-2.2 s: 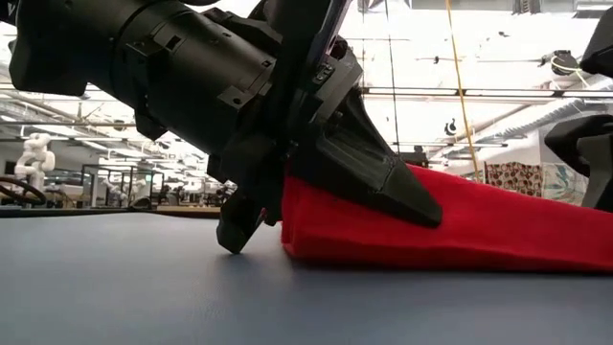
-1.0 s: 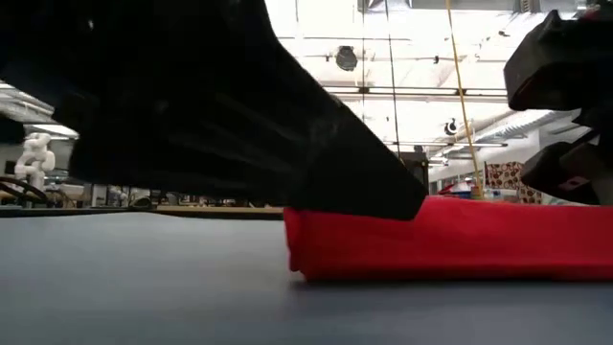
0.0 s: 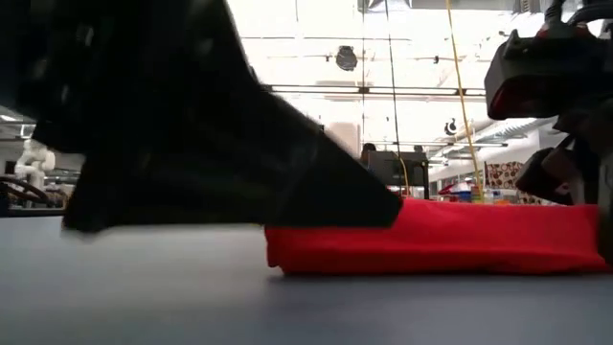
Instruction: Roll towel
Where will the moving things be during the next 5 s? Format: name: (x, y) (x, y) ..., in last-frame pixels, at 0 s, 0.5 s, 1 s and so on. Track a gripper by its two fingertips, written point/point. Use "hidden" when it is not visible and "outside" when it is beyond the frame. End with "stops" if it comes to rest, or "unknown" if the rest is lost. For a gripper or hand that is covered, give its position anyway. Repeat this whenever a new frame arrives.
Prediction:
red towel: (443, 237) (452, 241) (455, 242) (460, 239) (464, 239) (462, 239) (460, 237) (458, 236) (459, 235) (461, 234) (465, 231)
robot's left gripper: (352, 169)/(392, 186) (341, 216)/(368, 251) (345, 263)/(366, 277) (374, 261)/(377, 261) (417, 254)/(425, 249) (419, 252)/(428, 247) (405, 244)/(444, 220) (406, 136)/(454, 100) (414, 201)/(467, 190) (420, 230)/(431, 230) (432, 240)/(434, 238)
robot's right gripper: (611, 263)/(601, 265) (598, 256)/(589, 259) outside/(592, 260) outside/(610, 154) outside/(595, 207) outside/(598, 244) outside outside outside (602, 245)/(596, 246) outside

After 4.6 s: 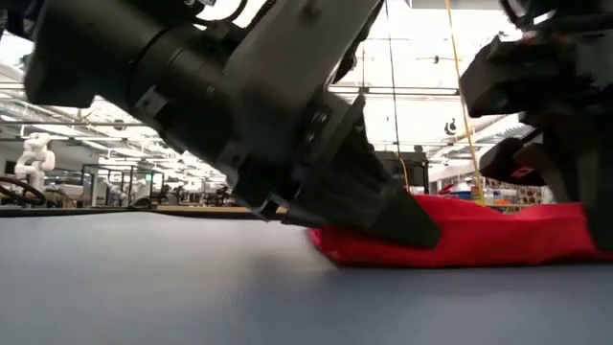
red towel: (462, 234) (466, 231) (469, 228) (469, 227) (470, 229) (473, 230) (478, 231) (483, 233) (486, 232) (487, 230) (482, 233)
robot's left gripper: (429, 226)/(432, 226) (434, 238)/(436, 237) (427, 249)/(431, 246) (418, 258)/(422, 255) (405, 249)/(427, 235) (389, 142)/(423, 123) (379, 207)/(405, 219) (379, 228)/(398, 241) (393, 247)/(394, 247) (401, 255)/(404, 253) (385, 270)/(389, 267)
robot's right gripper: (607, 246)/(597, 247) outside outside outside outside outside outside outside outside outside/(600, 133) outside/(579, 212)

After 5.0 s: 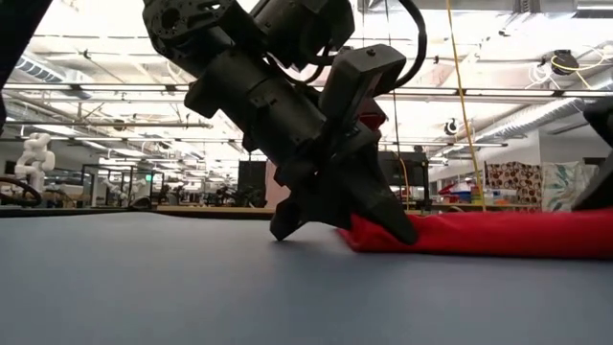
red towel: (482, 233) (478, 235) (475, 236) (470, 237) (469, 235) (469, 235) (473, 234) (478, 233) (475, 228) stops
robot's left gripper: (385, 270)/(389, 267) (381, 274)/(385, 271) (383, 273)/(387, 269) (382, 207)/(401, 178) (414, 154)/(446, 136) (402, 194)/(429, 204) (394, 240)/(399, 242) (403, 246)/(405, 244) (399, 246)/(402, 243) (407, 238)/(411, 236) (432, 126)/(453, 82)
robot's right gripper: outside/(579, 212) outside/(574, 225) outside/(584, 256) outside (564, 250)/(562, 251) (563, 249)/(560, 250) (570, 249)/(564, 249) outside outside/(584, 220) outside/(609, 255) outside

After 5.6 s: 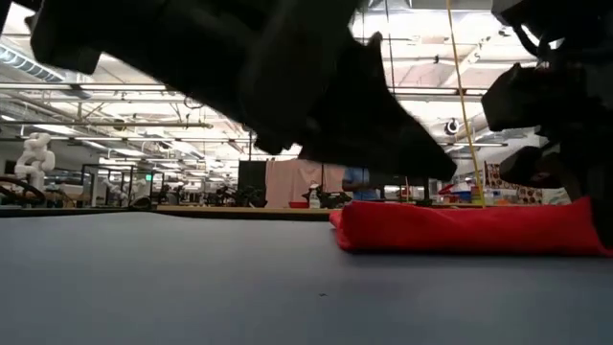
red towel: (474, 228) (481, 230) (488, 231) (485, 228) (481, 227) (481, 228) (473, 233) (462, 224) (461, 223) (467, 230) (473, 234)
robot's left gripper: (415, 153)/(453, 150) (407, 216)/(434, 244) (399, 248)/(409, 255) (417, 238)/(423, 235) (415, 231)/(419, 227) (400, 245)/(405, 240) (400, 246)/(405, 241) (417, 226)/(426, 219) (417, 128)/(444, 90) (416, 177)/(459, 175) (421, 218)/(441, 219)
robot's right gripper: outside outside outside outside outside outside/(597, 179) (607, 254)/(560, 224) (609, 271)/(579, 258) (607, 268)/(597, 265) outside outside

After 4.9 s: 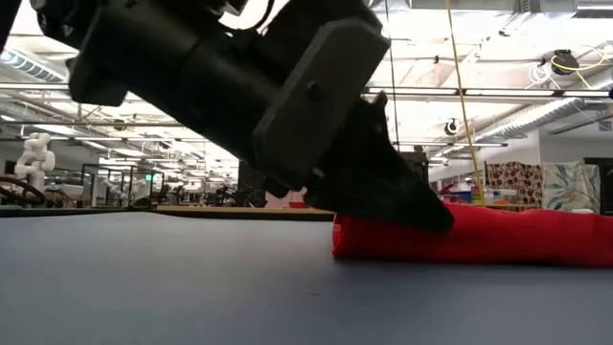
robot's left gripper: (419, 206)/(449, 208) (424, 252)/(430, 249) (429, 247)/(433, 244) (426, 253)/(431, 249) (423, 256)/(435, 245) (425, 143)/(452, 119) (407, 182)/(435, 188) (402, 231)/(416, 250) (422, 250)/(424, 250) (419, 247)/(425, 237) (420, 245)/(426, 235)
robot's right gripper: outside outside outside outside outside/(583, 251) outside/(606, 274) outside/(609, 271) outside outside outside outside

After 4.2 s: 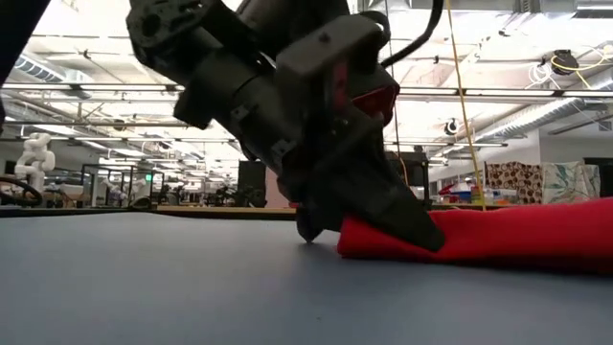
red towel: (485, 237) (481, 234) (477, 232) (473, 229) (470, 230) (452, 230) (438, 227) (441, 228) (443, 231) stops
robot's left gripper: (422, 256)/(427, 250) (418, 248)/(424, 238) (424, 241)/(429, 231) (374, 161)/(375, 152) (390, 233)/(393, 236) (328, 267)/(328, 267) (315, 177)/(316, 174) (267, 150)/(266, 163) (320, 140)/(318, 151) (347, 240)/(349, 245) (331, 197)/(333, 200)
robot's right gripper: outside outside outside outside outside (601, 275)/(597, 273) (606, 272)/(602, 272) outside outside outside outside

